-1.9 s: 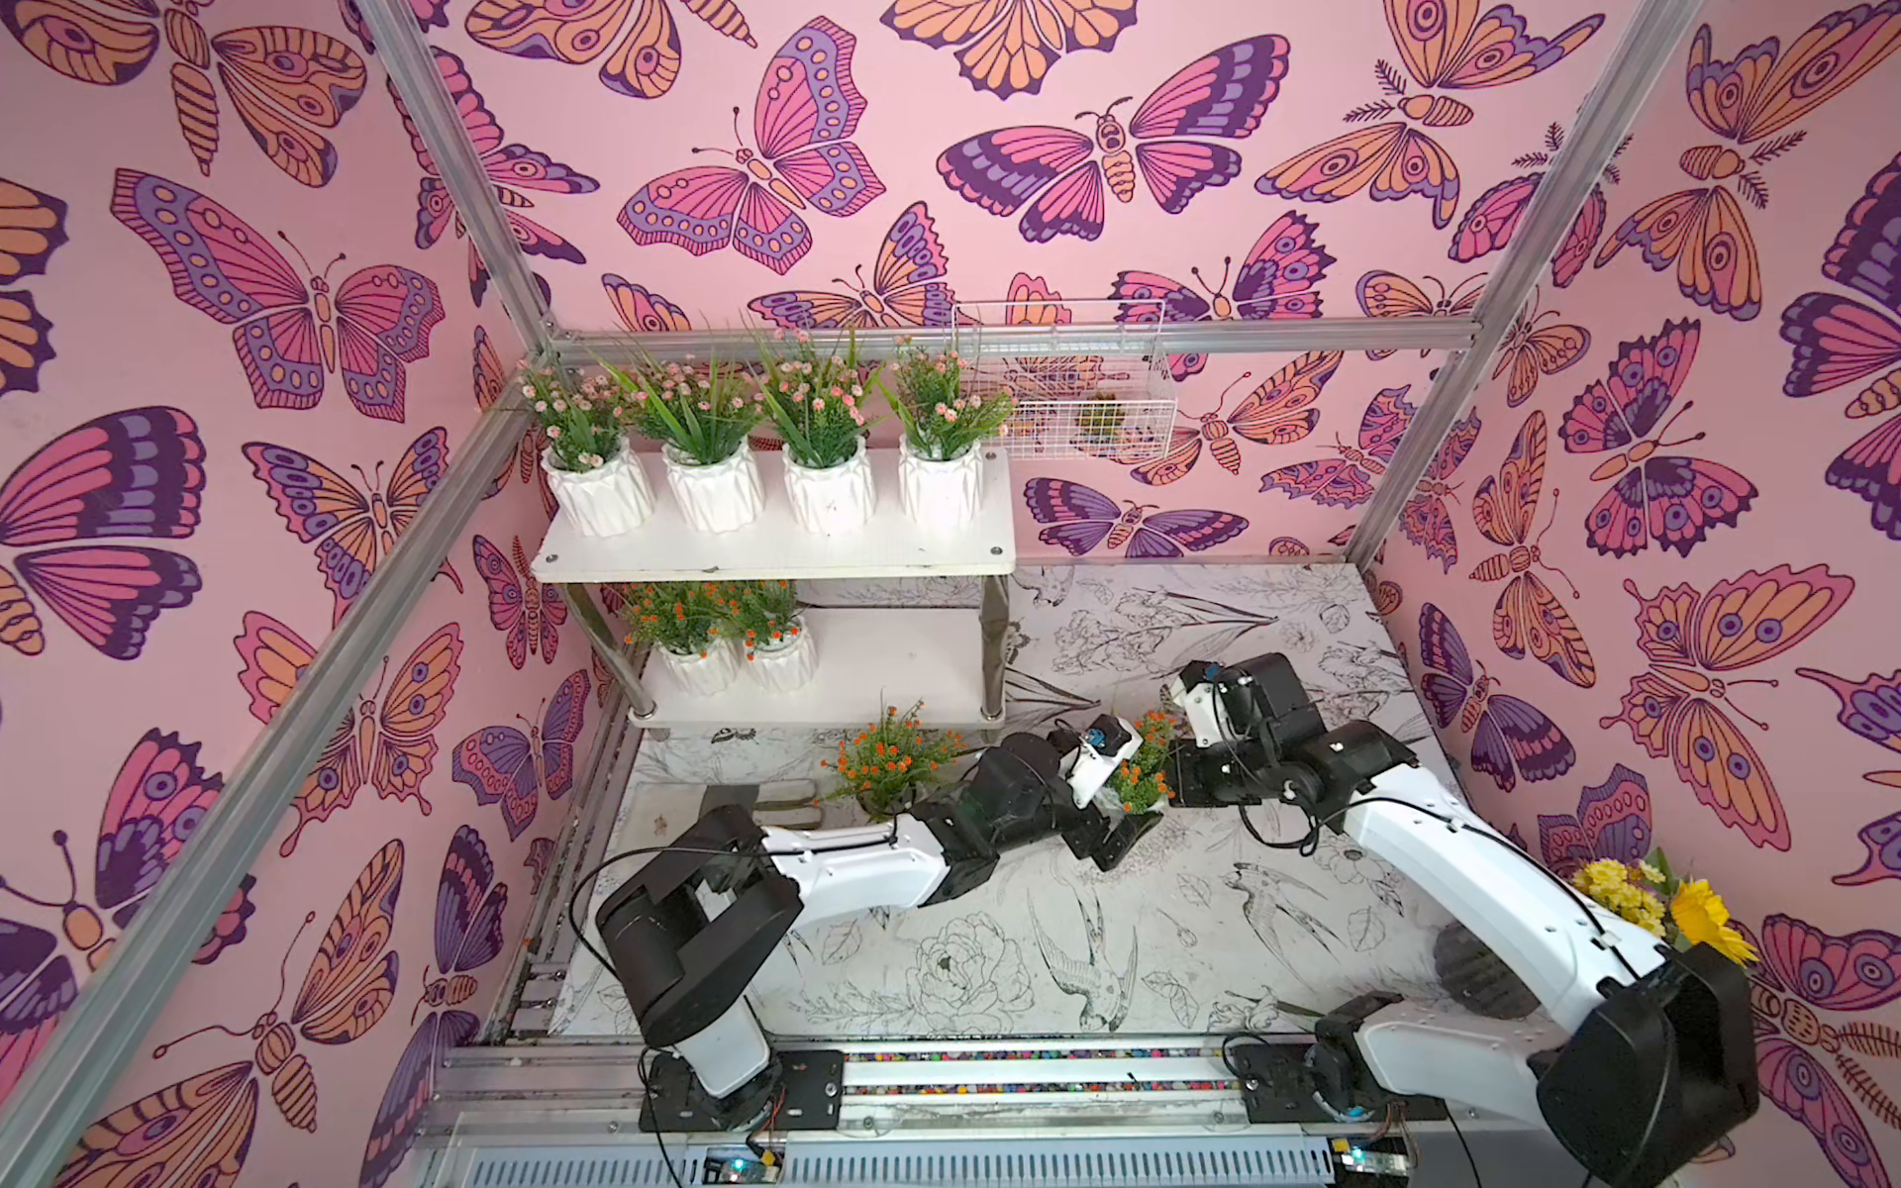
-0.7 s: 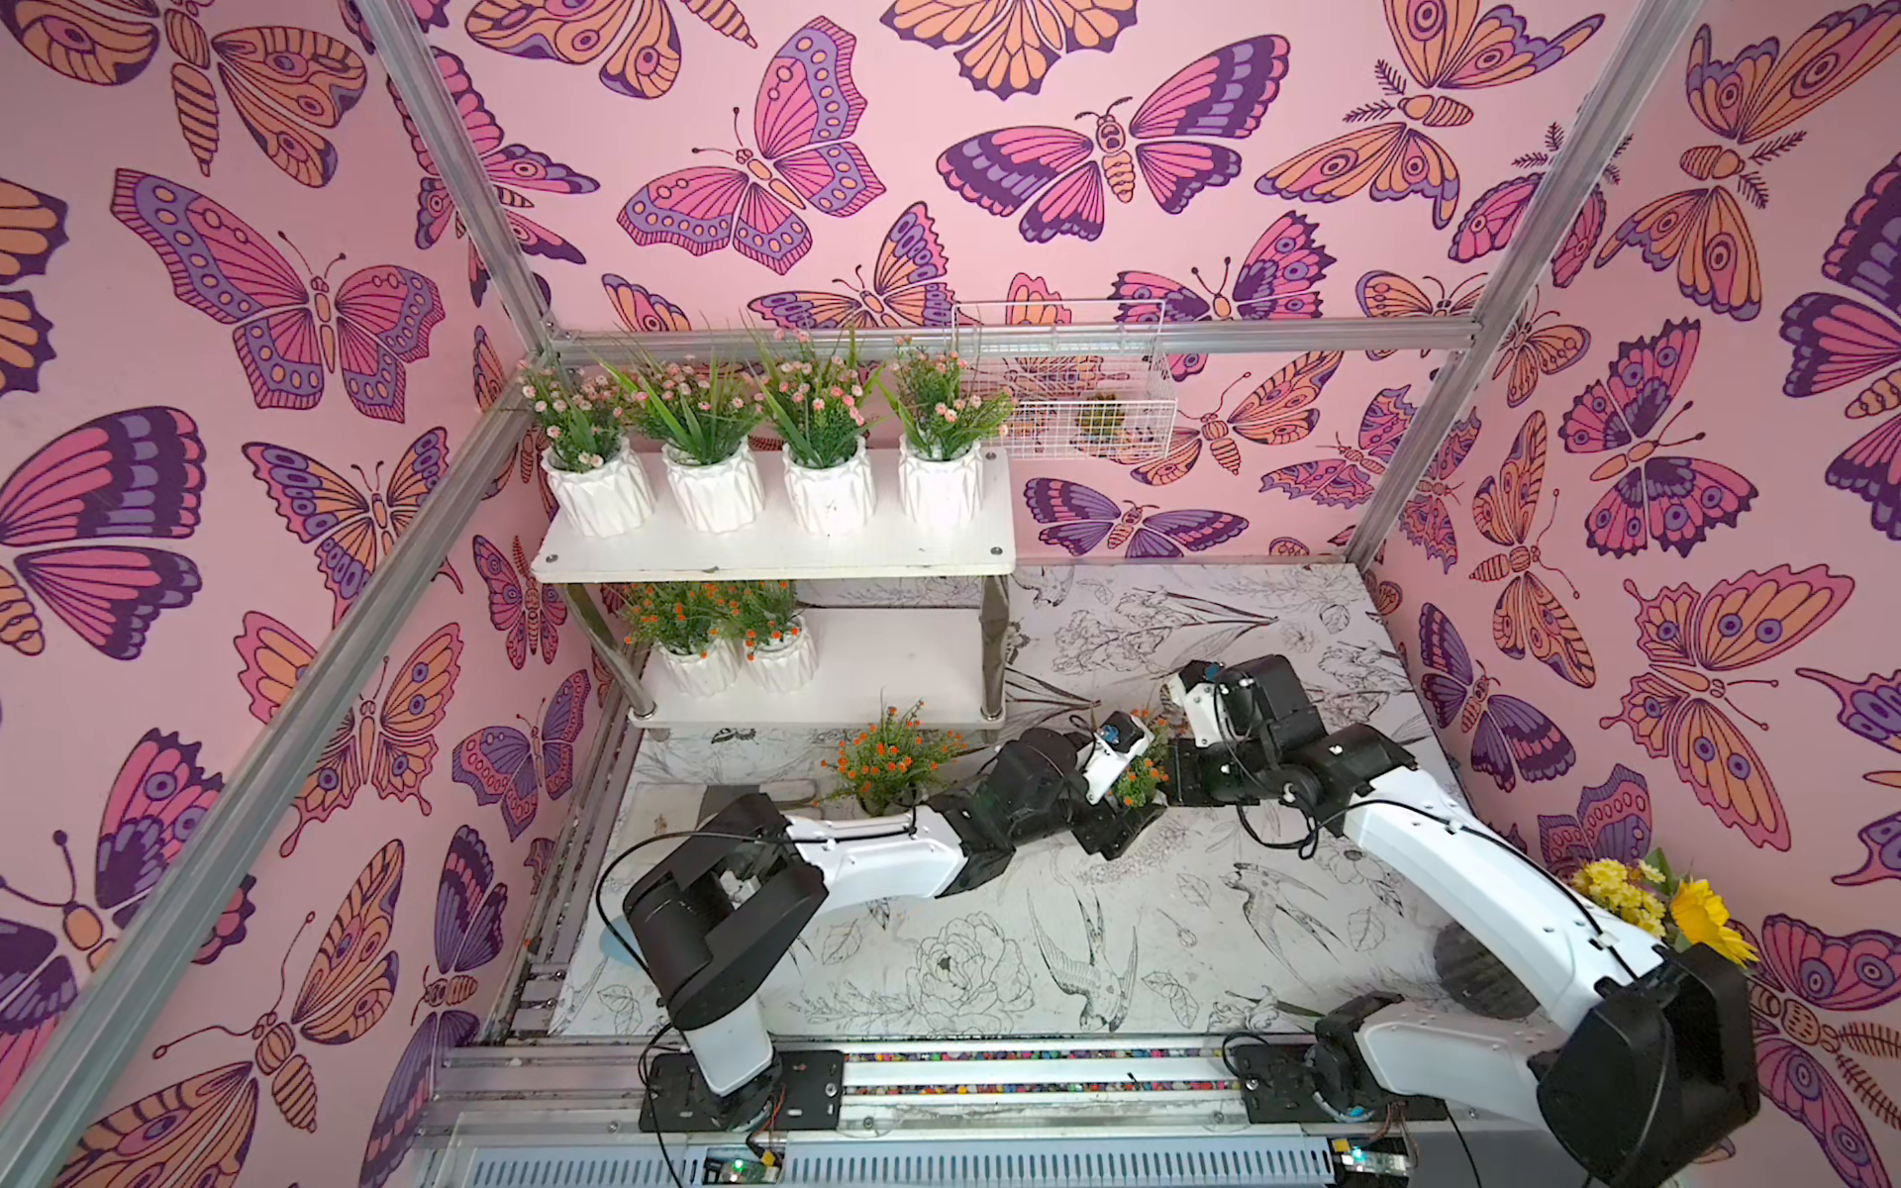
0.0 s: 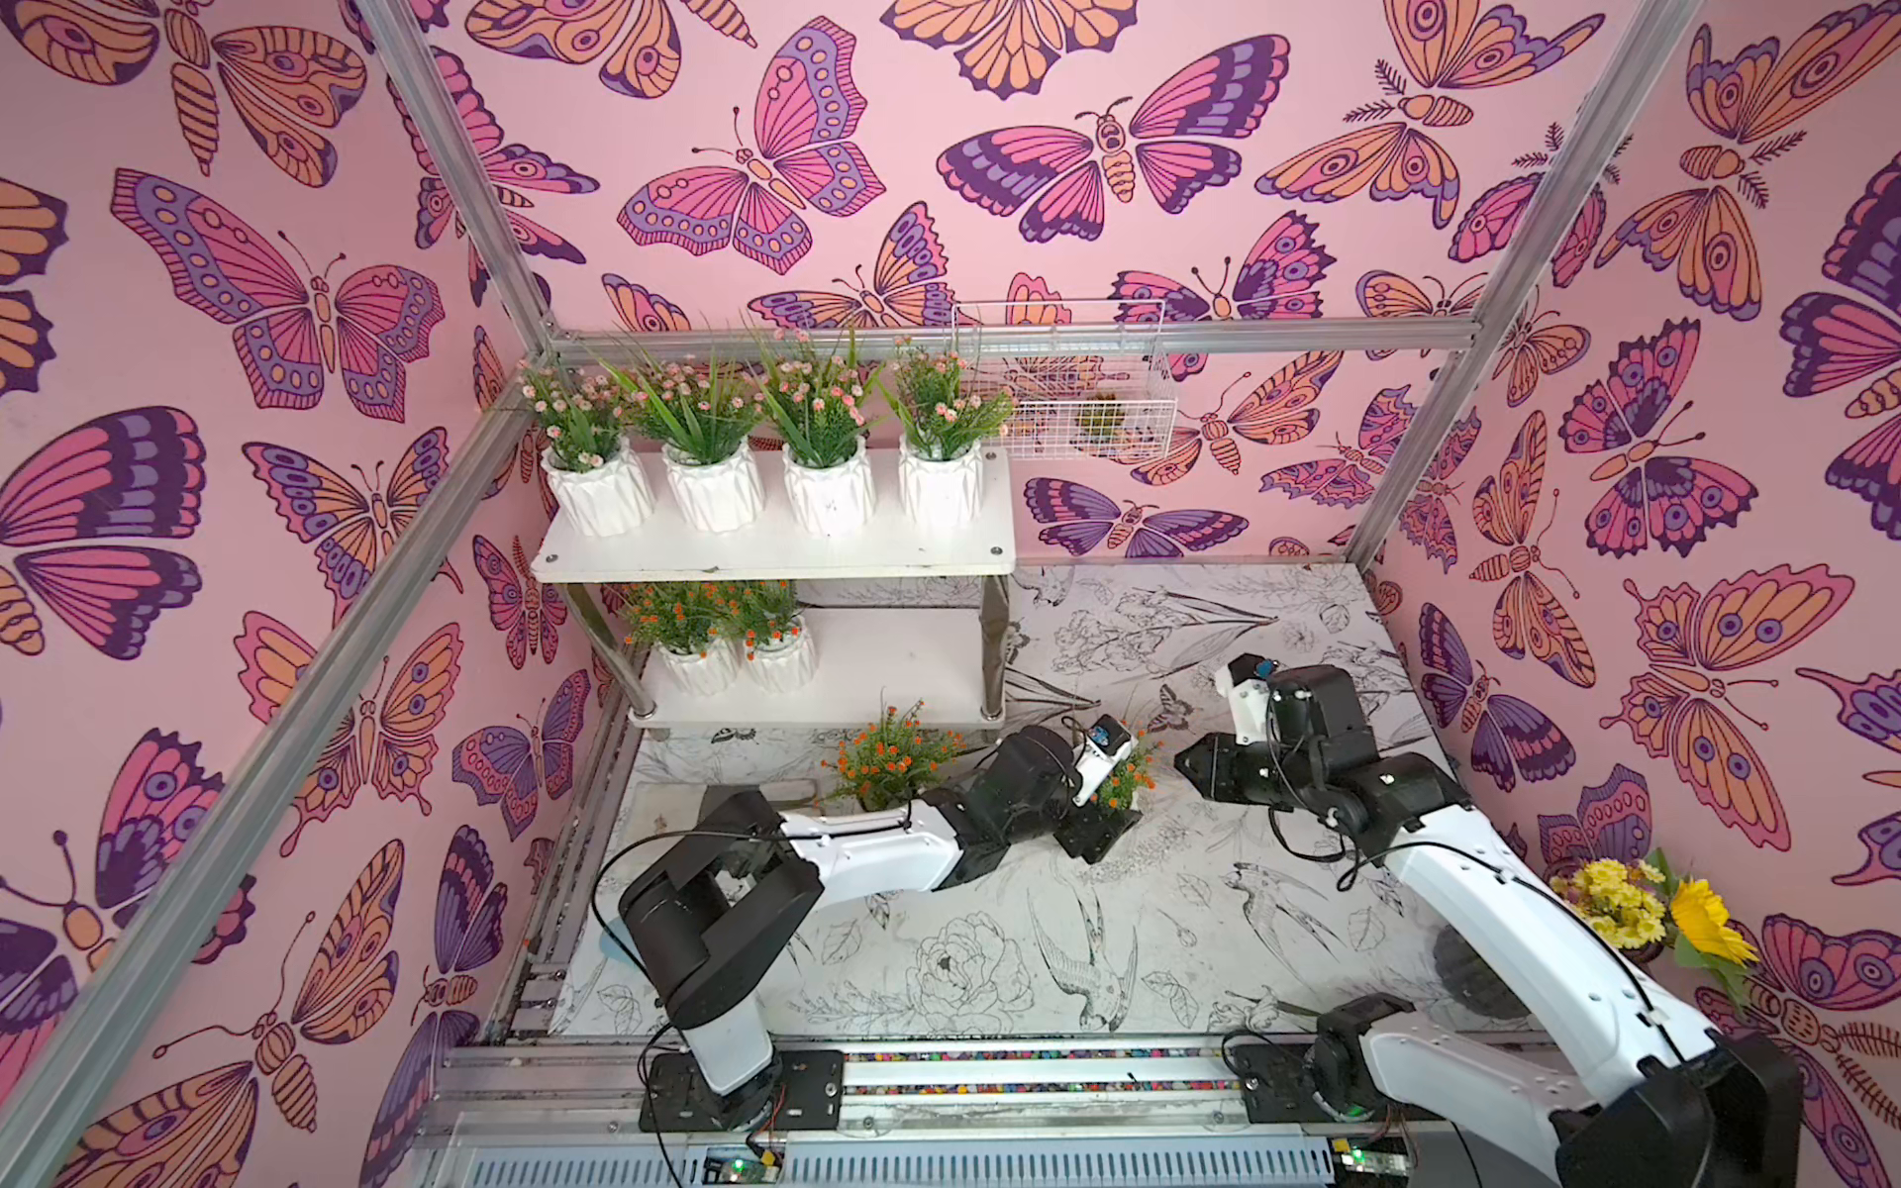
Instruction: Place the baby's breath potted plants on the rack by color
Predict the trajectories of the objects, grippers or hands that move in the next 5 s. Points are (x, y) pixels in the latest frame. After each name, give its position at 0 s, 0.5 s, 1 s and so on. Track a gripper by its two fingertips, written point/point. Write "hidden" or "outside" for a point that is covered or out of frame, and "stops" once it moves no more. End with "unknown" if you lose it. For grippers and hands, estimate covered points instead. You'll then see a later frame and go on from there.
orange-flowered plant in white pot: (1108, 790) (1043, 725) (916, 680) (821, 656) (780, 662) (775, 661) (765, 659) (754, 659) (782, 666) (812, 659) (838, 646)
robot's left gripper: (1095, 766)/(1139, 816) (1019, 700)/(1074, 743) (874, 639)/(943, 663) (779, 660)/(849, 664) (754, 681)/(822, 676) (741, 683)/(809, 674) (734, 686)/(801, 676) (719, 689)/(787, 675) (768, 688)/(832, 681) (799, 673)/(860, 670) (826, 648)/(884, 650)

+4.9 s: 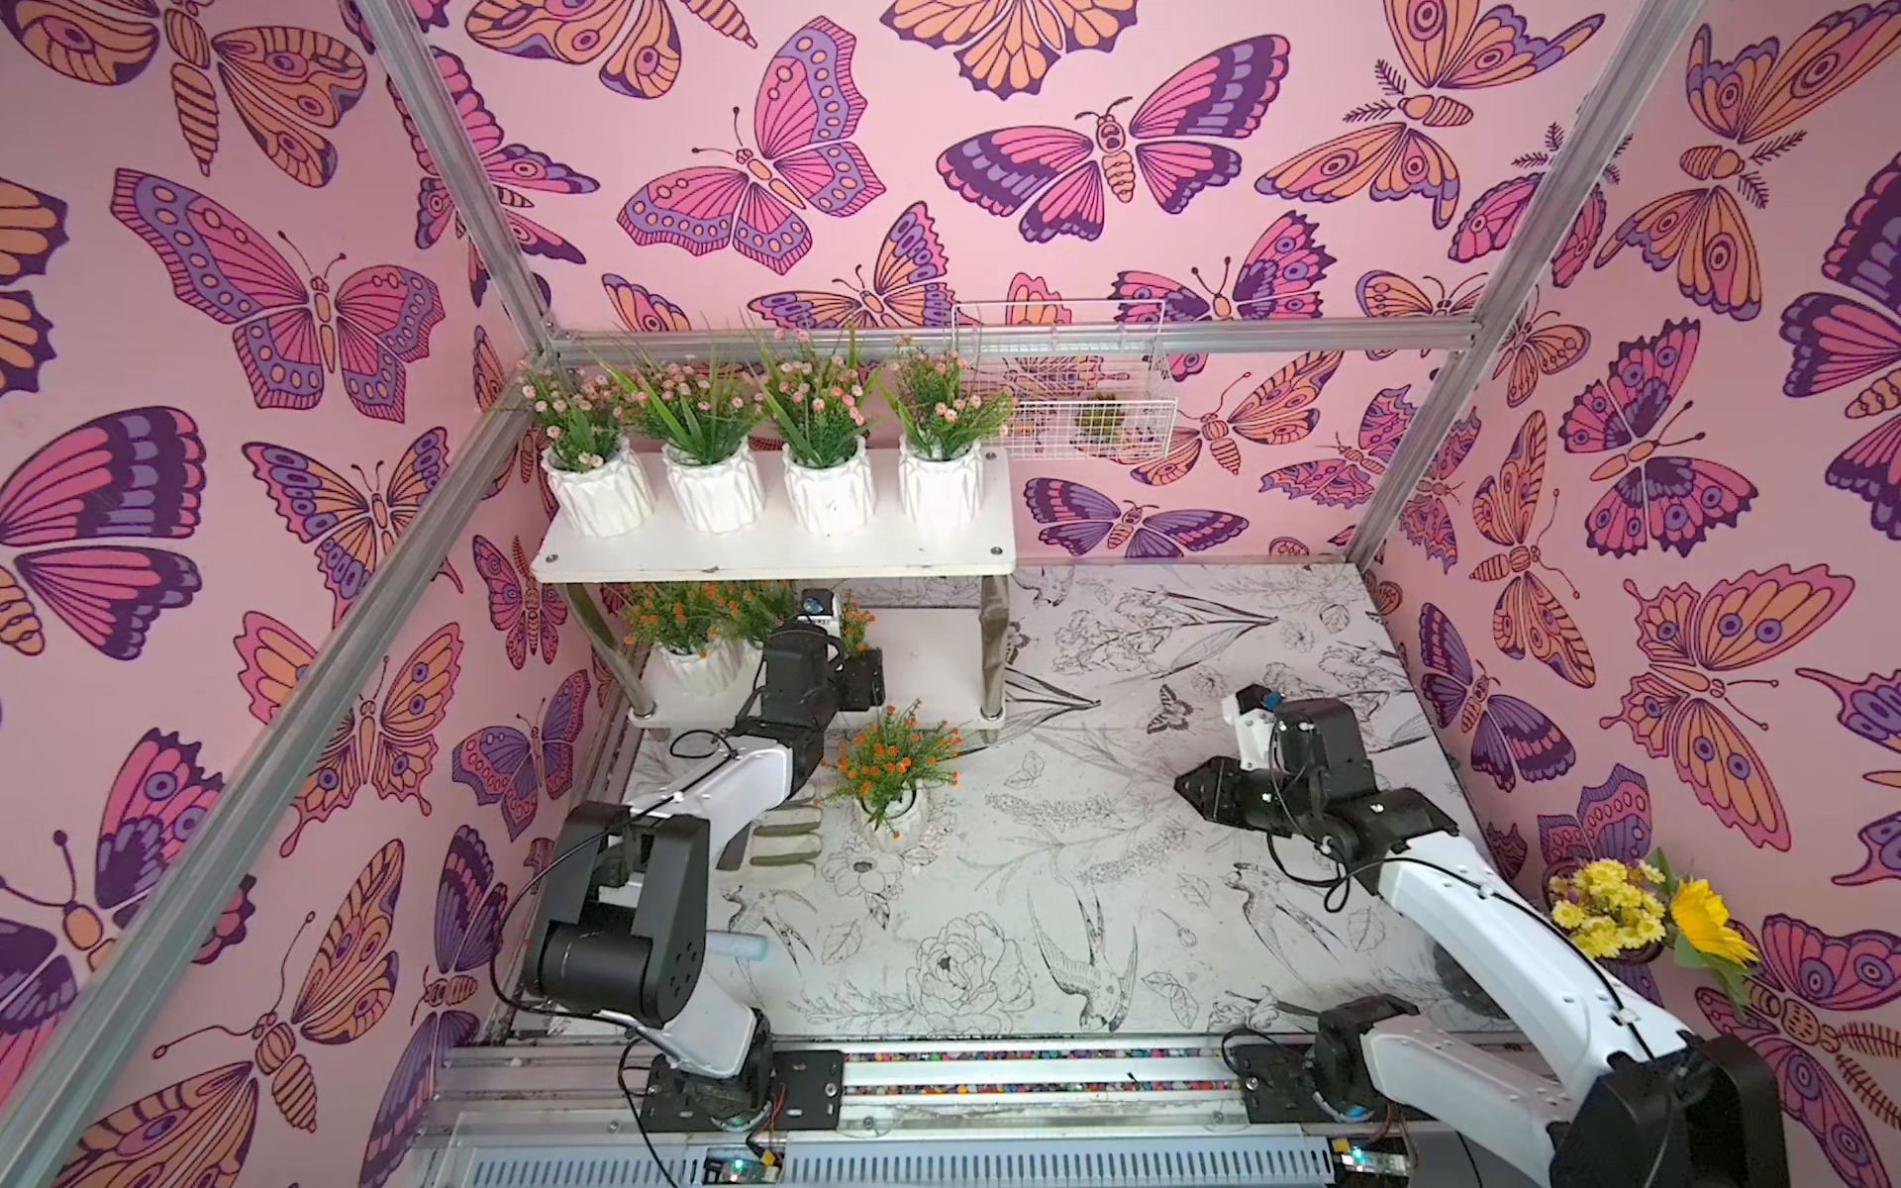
robot's left gripper: (822, 653)/(881, 654) (838, 627)/(896, 630) (838, 623)/(902, 627) (837, 614)/(907, 620) (828, 635)/(902, 643) (812, 663)/(889, 670) (786, 697)/(867, 698) (775, 712)/(858, 711) stops
robot's right gripper: (1175, 782)/(1186, 785) (1174, 782)/(1186, 785) (1175, 782)/(1186, 785) (1176, 780)/(1187, 782) (1174, 785)/(1185, 788) (1137, 797)/(1149, 799) (1047, 790)/(1062, 790) (965, 802)/(982, 800) (926, 785)/(942, 783) (908, 781)/(923, 778) (906, 779)/(917, 777)

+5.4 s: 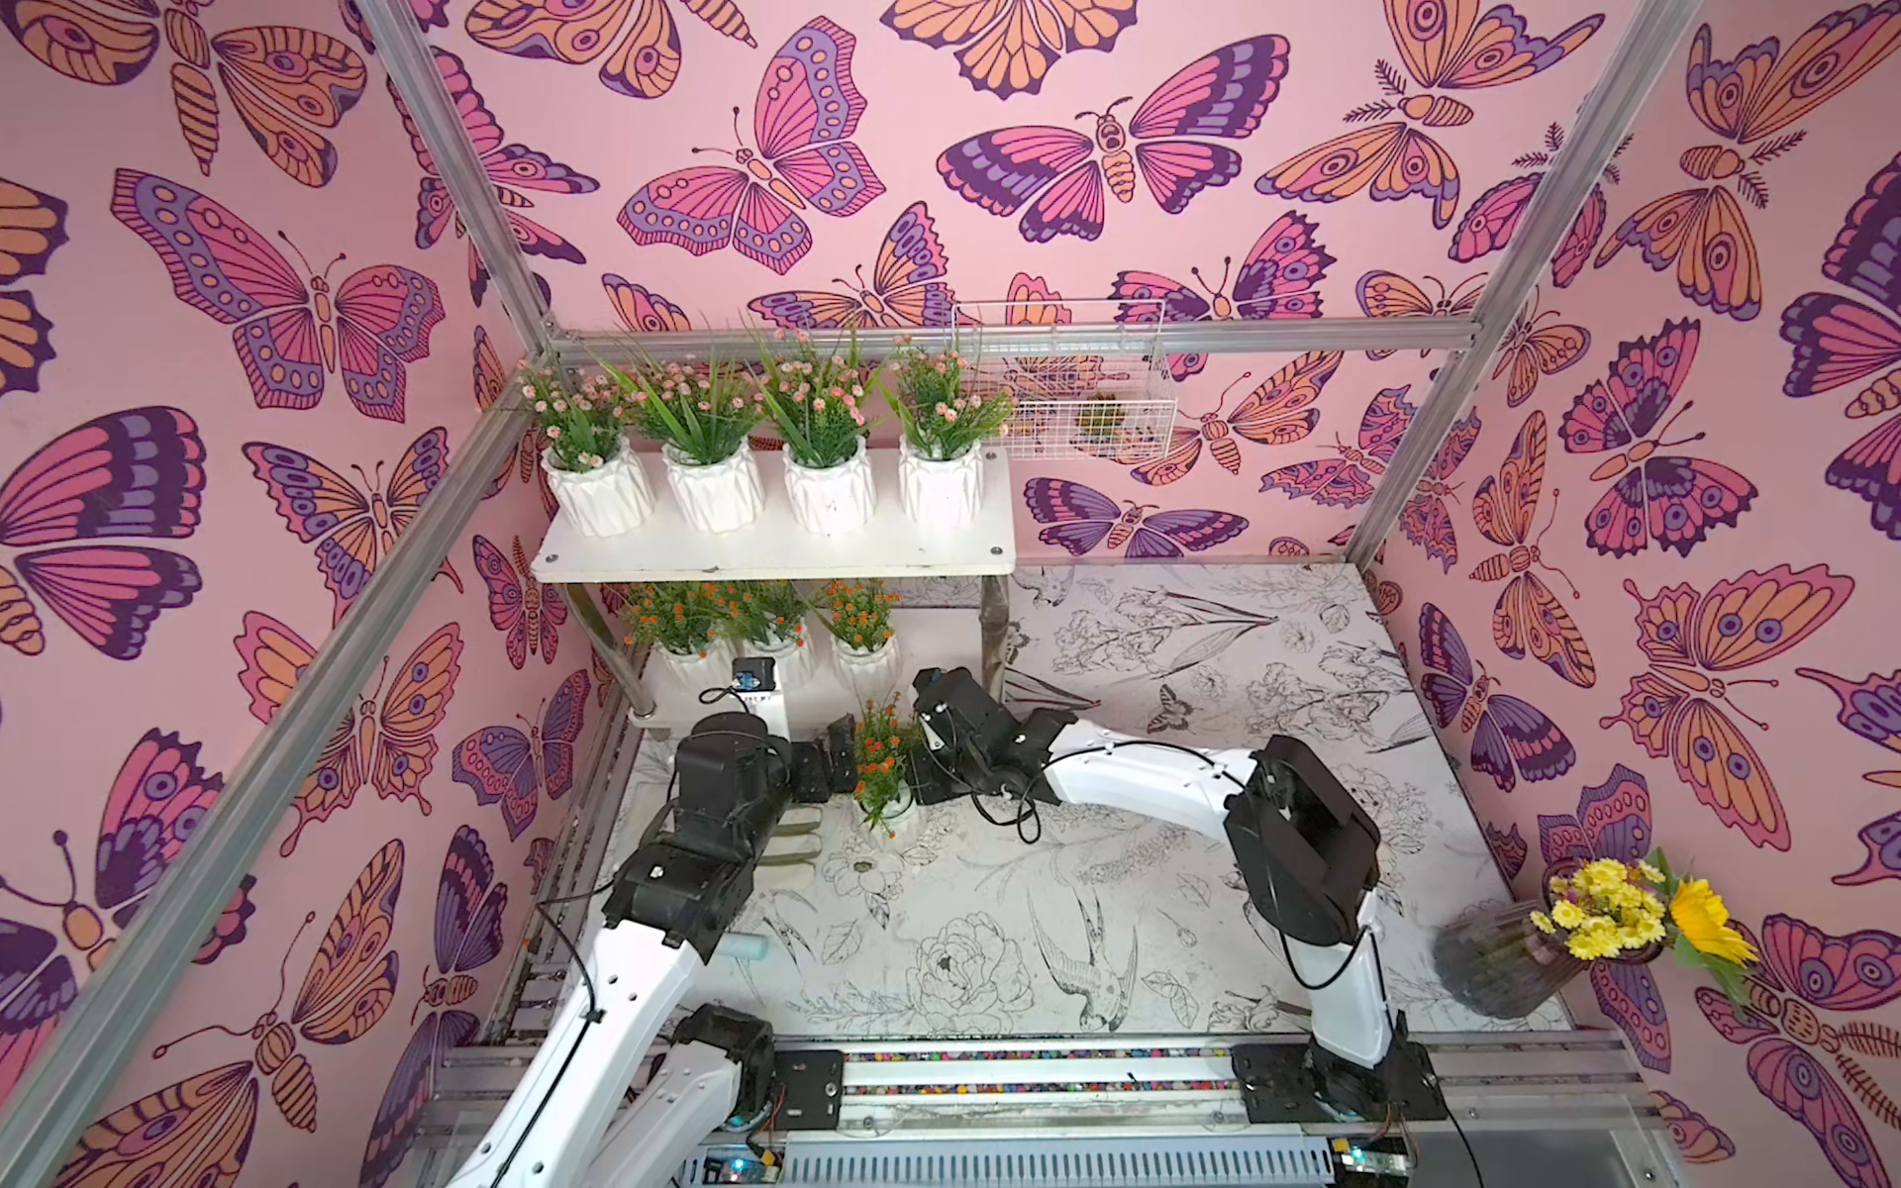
orange-flowered plant in white pot: (894, 775) (894, 775) (924, 770) (1001, 767) (1085, 769) (1100, 768) (1094, 766) stops
robot's left gripper: (766, 722)/(851, 720) (763, 727)/(848, 725) (768, 727)/(852, 726) (813, 724)/(889, 732) (915, 739)/(982, 766) (974, 779)/(1033, 819) (1021, 793)/(1076, 840) (1047, 785)/(1102, 833) (1056, 777)/(1111, 823) (1056, 770)/(1113, 813) (1052, 765)/(1108, 804)
robot's right gripper: (904, 774)/(915, 772) (906, 775)/(916, 772) (928, 771)/(933, 770) (1044, 774)/(1049, 773) (1124, 786)/(1129, 786) (1130, 781)/(1135, 782) (1117, 783)/(1122, 783) (1108, 783)/(1112, 783) (1104, 783)/(1108, 784) stops

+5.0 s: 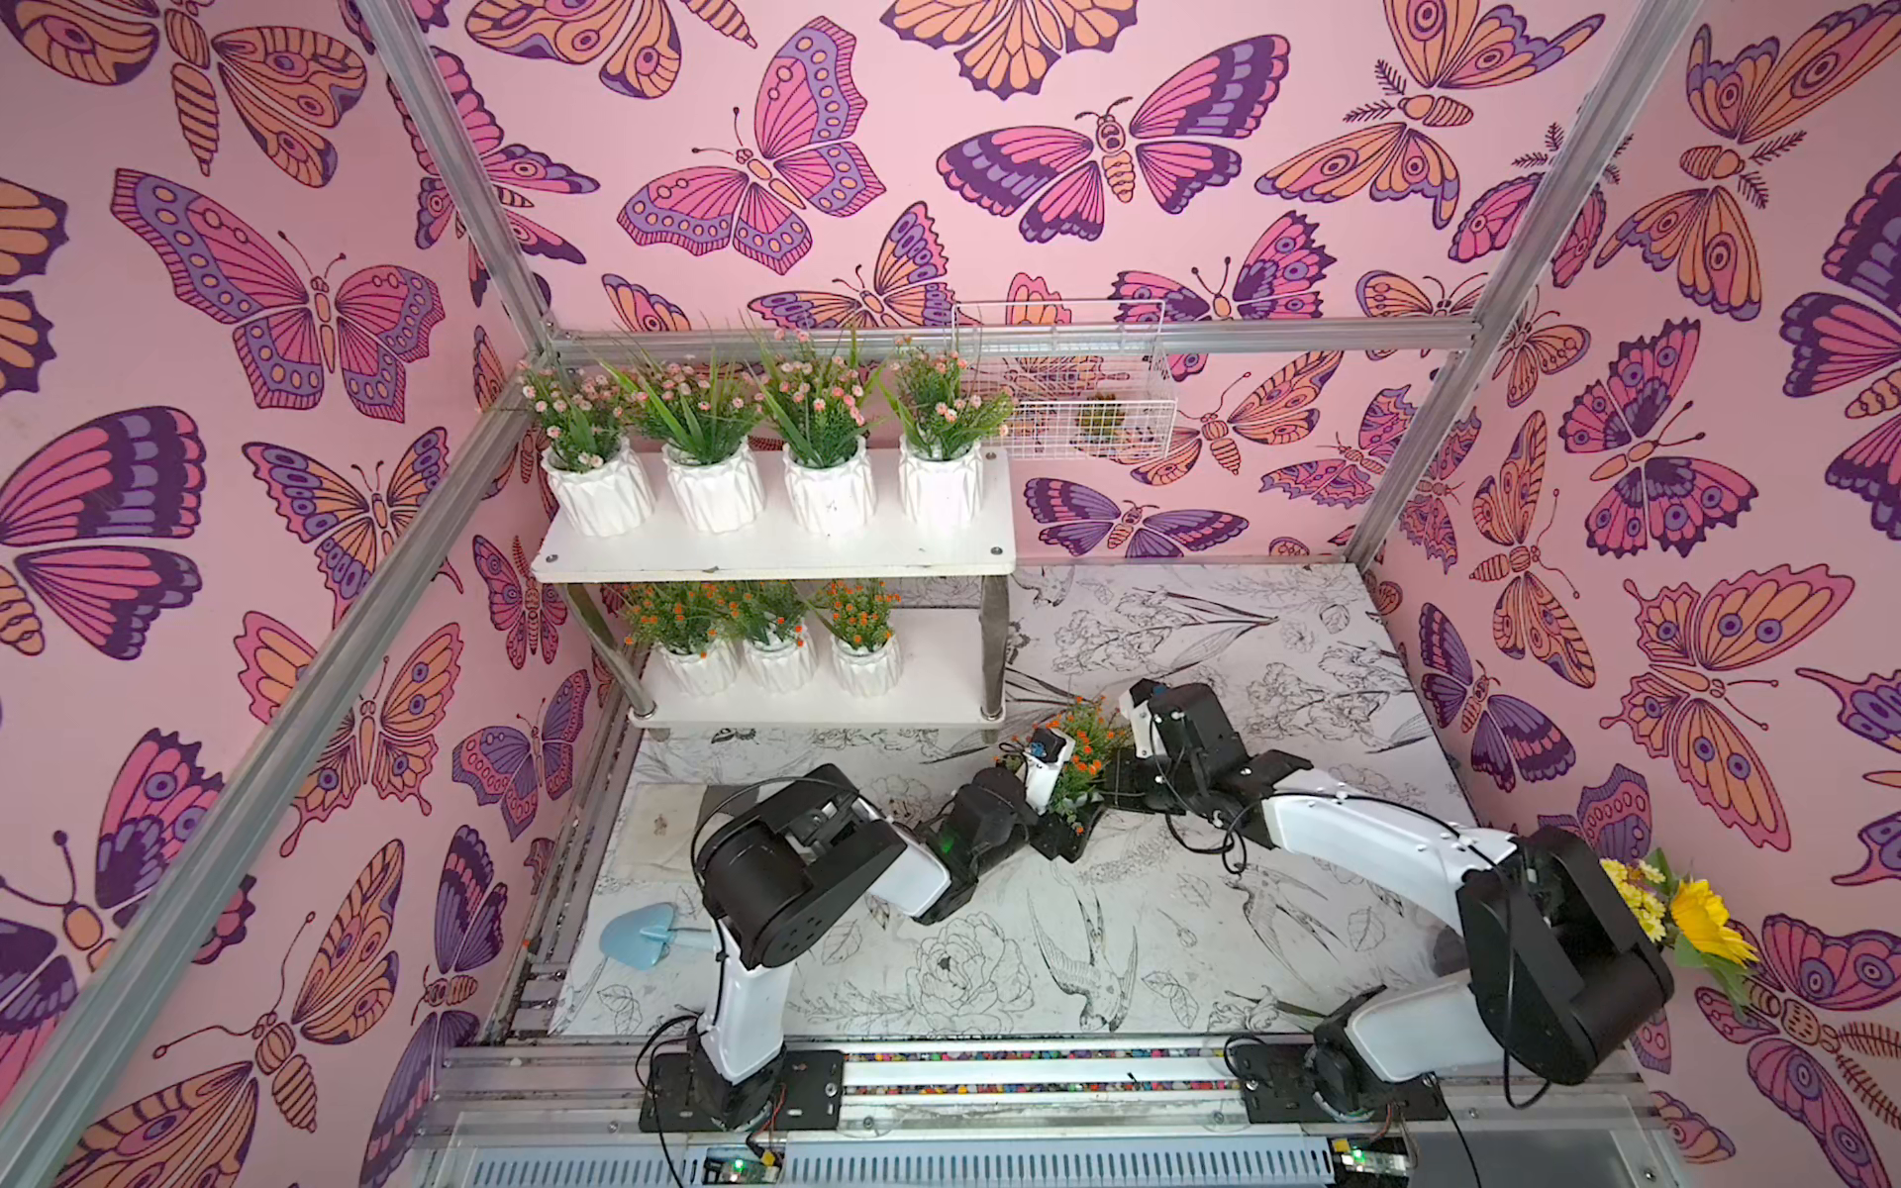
orange-flowered plant in white pot: (1081, 769) (1058, 772) (1007, 729) (946, 692) (940, 664) (942, 649) stops
robot's left gripper: (1052, 766)/(1107, 805) (1024, 770)/(1082, 809) (966, 729)/(1030, 760) (903, 705)/(969, 724) (904, 677)/(970, 692) (910, 659)/(974, 669) (914, 638)/(978, 644) (905, 634)/(975, 639) (895, 662)/(965, 667) (865, 687)/(943, 694) (749, 649)/(841, 651)
robot's right gripper: (1089, 781)/(1093, 782) (1116, 768)/(1135, 771) (1161, 783)/(1183, 788) (1161, 789)/(1183, 793) (1159, 791)/(1181, 795) (1158, 792)/(1180, 796) (1156, 795)/(1178, 799) (1156, 797)/(1178, 801) (1158, 796)/(1181, 800) (1160, 771)/(1218, 782) (1259, 692)/(1337, 717)

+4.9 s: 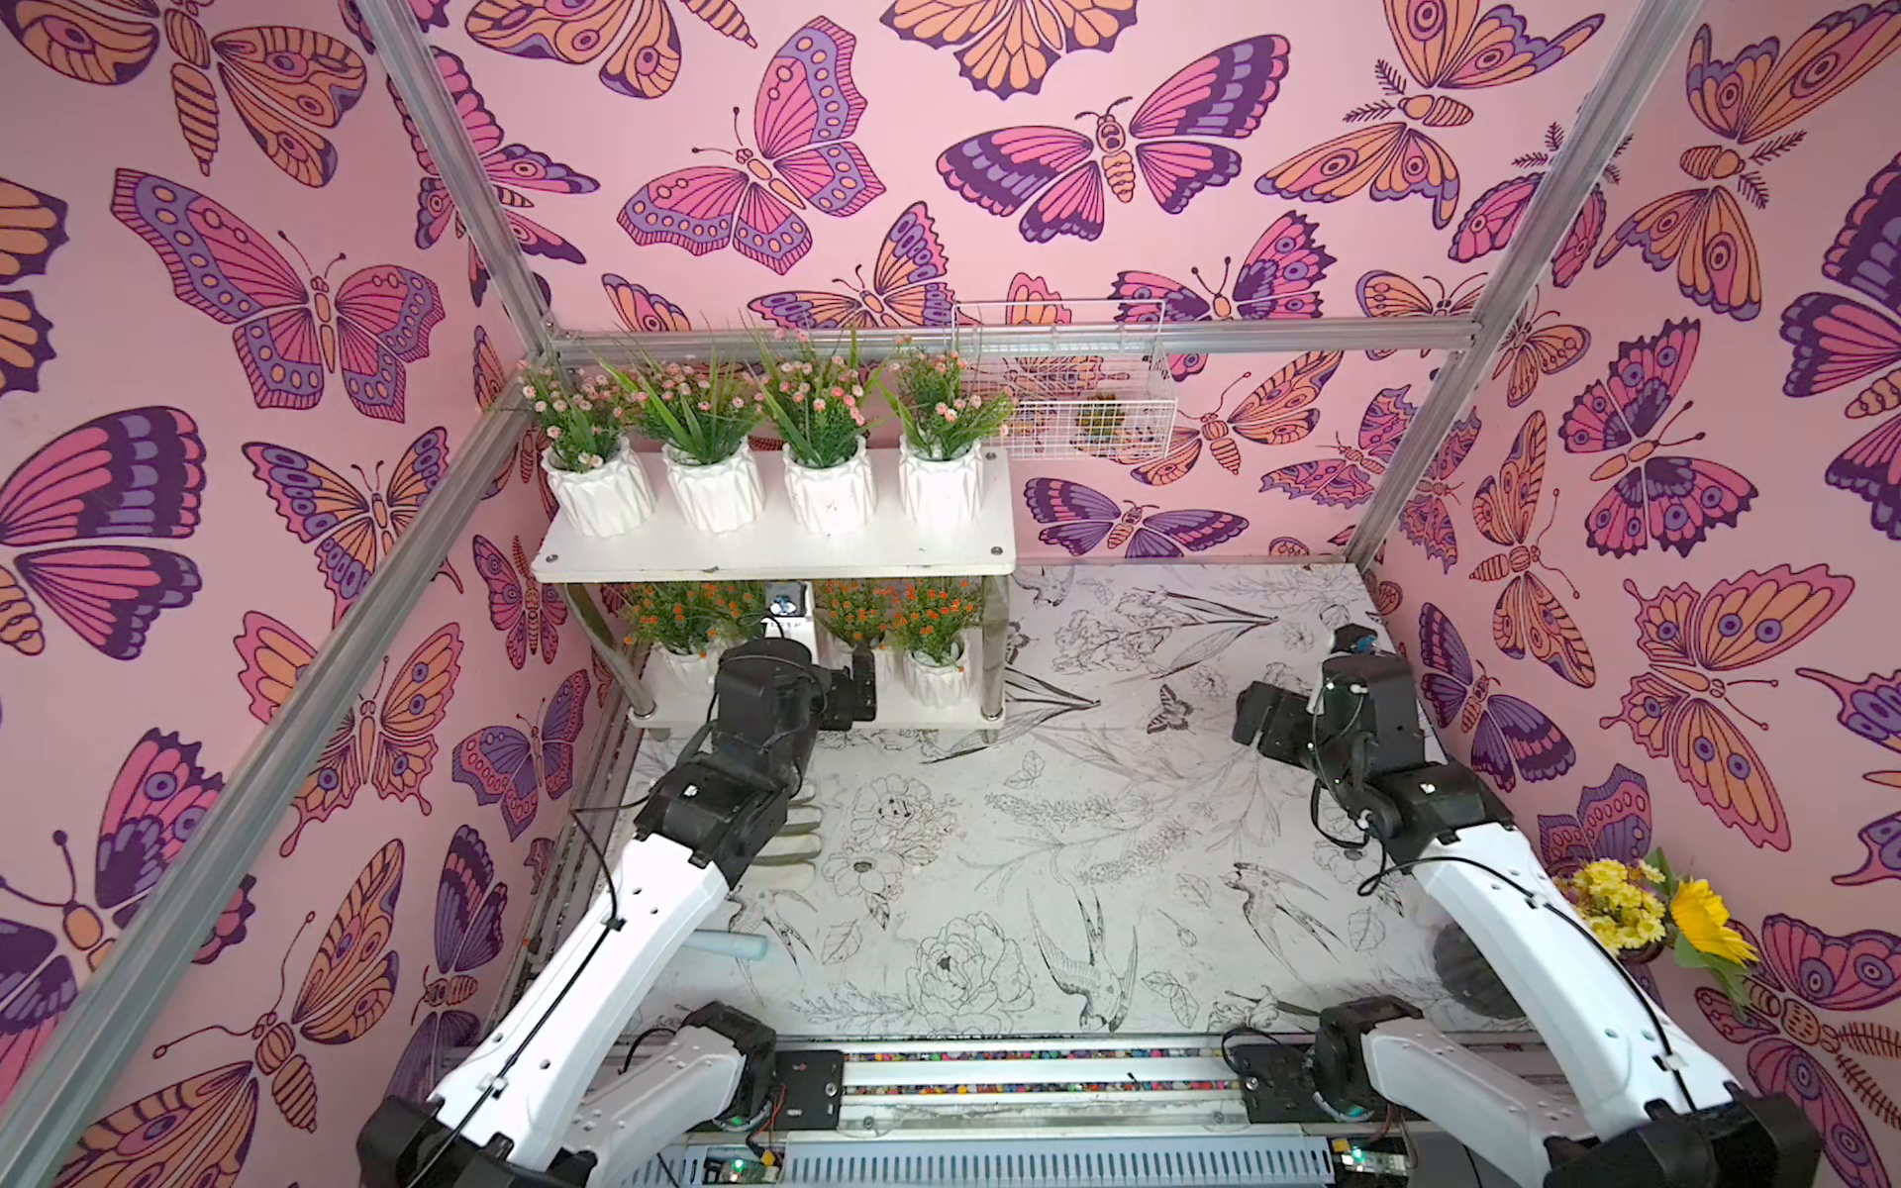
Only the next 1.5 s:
robot's left gripper: (770, 646)/(862, 648) (717, 746)/(796, 739) (737, 743)/(812, 739) (740, 730)/(814, 728)
robot's right gripper: (1239, 697)/(1314, 720) (1277, 711)/(1358, 730) (1238, 716)/(1312, 723) (1221, 718)/(1289, 716)

